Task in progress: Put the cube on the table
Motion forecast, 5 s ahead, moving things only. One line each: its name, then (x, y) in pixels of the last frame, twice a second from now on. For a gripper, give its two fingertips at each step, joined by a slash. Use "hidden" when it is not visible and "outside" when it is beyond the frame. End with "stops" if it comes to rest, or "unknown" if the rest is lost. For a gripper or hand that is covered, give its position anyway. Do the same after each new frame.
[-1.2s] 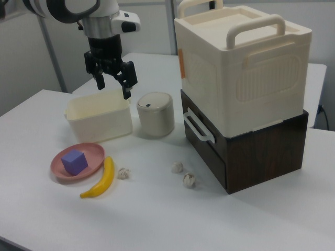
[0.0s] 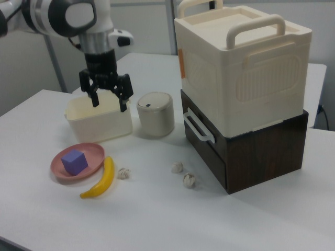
purple cube: (74, 162) (74, 162) (74, 162) (74, 162) (75, 161) (76, 161) (96, 155) (119, 149) (135, 150) (143, 154) (143, 154)
black robot gripper: (96, 106)/(124, 110) (85, 121)/(109, 126) (73, 136)/(95, 142) (62, 152)/(80, 158) (65, 152)/(80, 160) (69, 152)/(81, 160) (91, 148)/(99, 158) (116, 143)/(121, 154) (129, 140)/(131, 154) (130, 133)/(132, 149) (122, 112)/(132, 127)

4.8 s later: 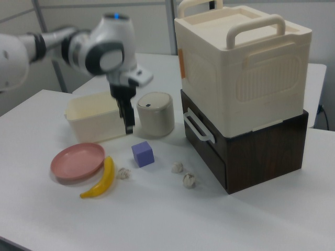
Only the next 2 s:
black robot gripper: (124, 117)/(129, 133) (119, 101)/(138, 114) (114, 88)/(140, 100) (105, 83)/(128, 95) (97, 78)/(116, 91)

